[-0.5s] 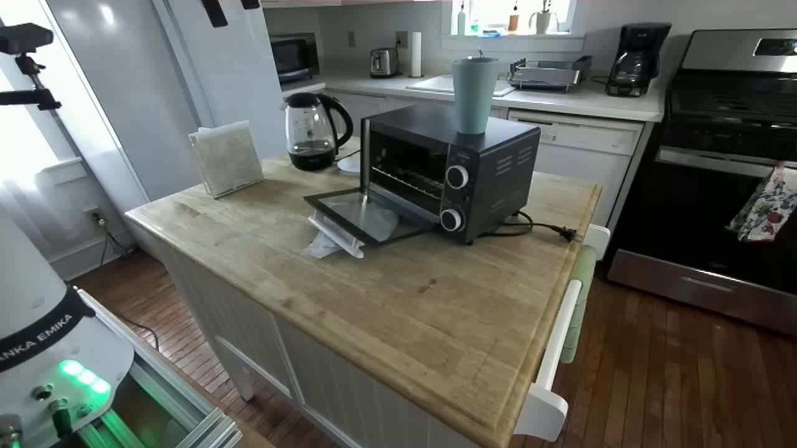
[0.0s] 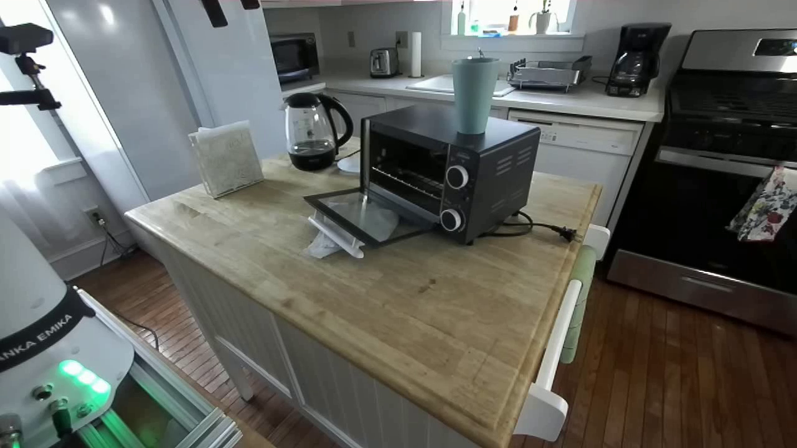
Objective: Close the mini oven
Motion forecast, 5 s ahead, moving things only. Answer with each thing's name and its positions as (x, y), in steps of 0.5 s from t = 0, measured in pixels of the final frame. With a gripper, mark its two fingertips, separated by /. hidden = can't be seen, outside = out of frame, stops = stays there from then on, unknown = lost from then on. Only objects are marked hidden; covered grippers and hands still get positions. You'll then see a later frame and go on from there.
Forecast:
gripper: (252, 7)/(225, 25) (254, 11)/(226, 27) (277, 102)/(250, 90) (291, 170)/(267, 134) (310, 225)/(289, 183) (310, 222)/(289, 181) (320, 255)/(309, 208) (338, 267)/(336, 240) (359, 267)/(359, 266) (375, 258)/(375, 257) (381, 253)/(382, 252)

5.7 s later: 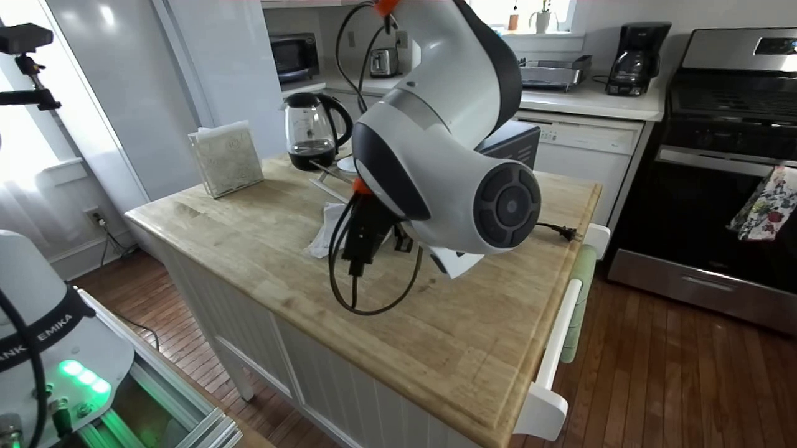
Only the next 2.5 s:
mini oven glass door: (370, 194) (379, 181) hidden hidden hidden (401, 172)
gripper: (392, 218)/(392, 218) (397, 192)/(397, 192) (408, 175)/(408, 175) (405, 172)/(405, 171) (378, 175)/(376, 152) (383, 127)/(364, 81)

